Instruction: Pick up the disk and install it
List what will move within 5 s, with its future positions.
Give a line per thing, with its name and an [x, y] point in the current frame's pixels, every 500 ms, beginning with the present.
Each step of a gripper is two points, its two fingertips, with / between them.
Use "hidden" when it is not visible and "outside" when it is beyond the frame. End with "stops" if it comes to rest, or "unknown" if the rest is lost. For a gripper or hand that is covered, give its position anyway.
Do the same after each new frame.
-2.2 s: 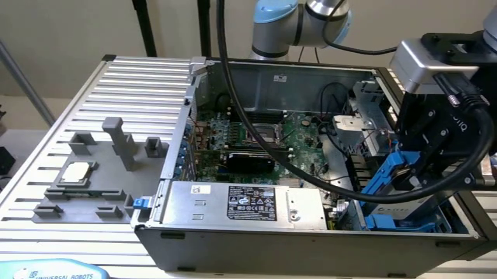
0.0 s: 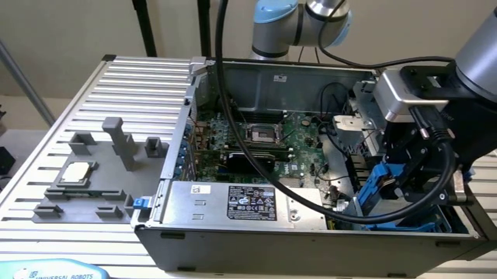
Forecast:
gripper: [382, 180]/[388, 195] [381, 182]/[386, 197] [380, 183]/[386, 198] [380, 182]/[386, 200] [380, 182]/[386, 200] [379, 180]/[387, 201] [379, 177]/[389, 204] [384, 176]/[395, 203] [385, 175]/[396, 203] [387, 180]/[395, 199] [391, 187]/[394, 195]

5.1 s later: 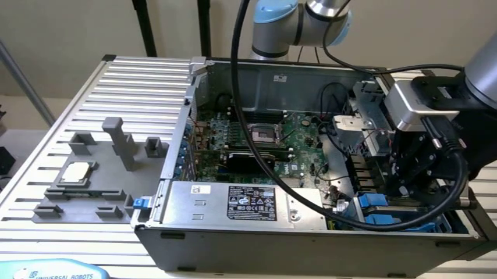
gripper: [391, 189]/[393, 194] [389, 192]/[391, 197] [391, 194]/[393, 199] [392, 197]/[394, 202] [391, 197]/[393, 202] [397, 191]/[399, 196] [398, 190]/[400, 195] [398, 190]/[400, 195] [398, 190]/[400, 195] [401, 186]/[403, 191] [411, 177]/[413, 182]

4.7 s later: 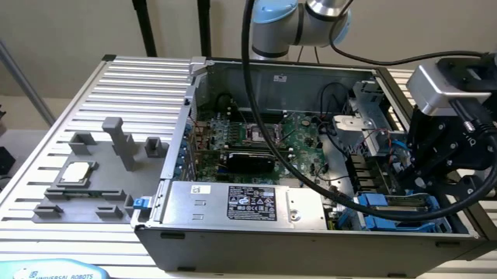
gripper: [404, 182]/[407, 188] [416, 173]/[419, 178] [433, 170]/[436, 175] [435, 169]/[438, 174] [429, 168]/[432, 173] [424, 170]/[427, 175] [419, 173]/[421, 178] [409, 171]/[416, 184] [408, 170]/[416, 187] [414, 175]/[423, 194] [418, 183]/[428, 203]

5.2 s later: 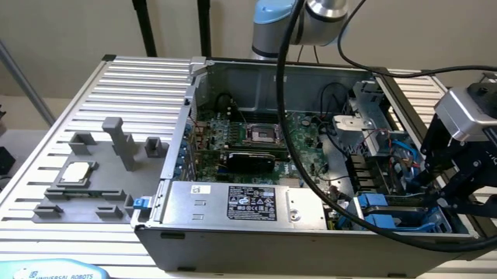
gripper: [419, 185]/[428, 204] [423, 185]/[433, 205] [425, 187]/[434, 206] [425, 187]/[434, 207] [427, 189]/[434, 205] [427, 191]/[434, 204] [427, 191]/[433, 204] [428, 194]/[431, 200] [427, 192]/[429, 197] [427, 187]/[429, 192] [426, 183]/[428, 188]

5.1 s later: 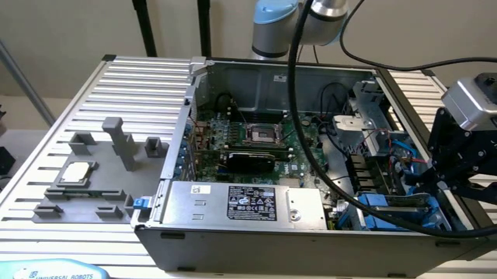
gripper: [425, 183]/[427, 188] [418, 185]/[420, 189] [414, 188]/[417, 192] [414, 192]/[416, 196] [412, 195]/[415, 200] [410, 195]/[412, 199] stops

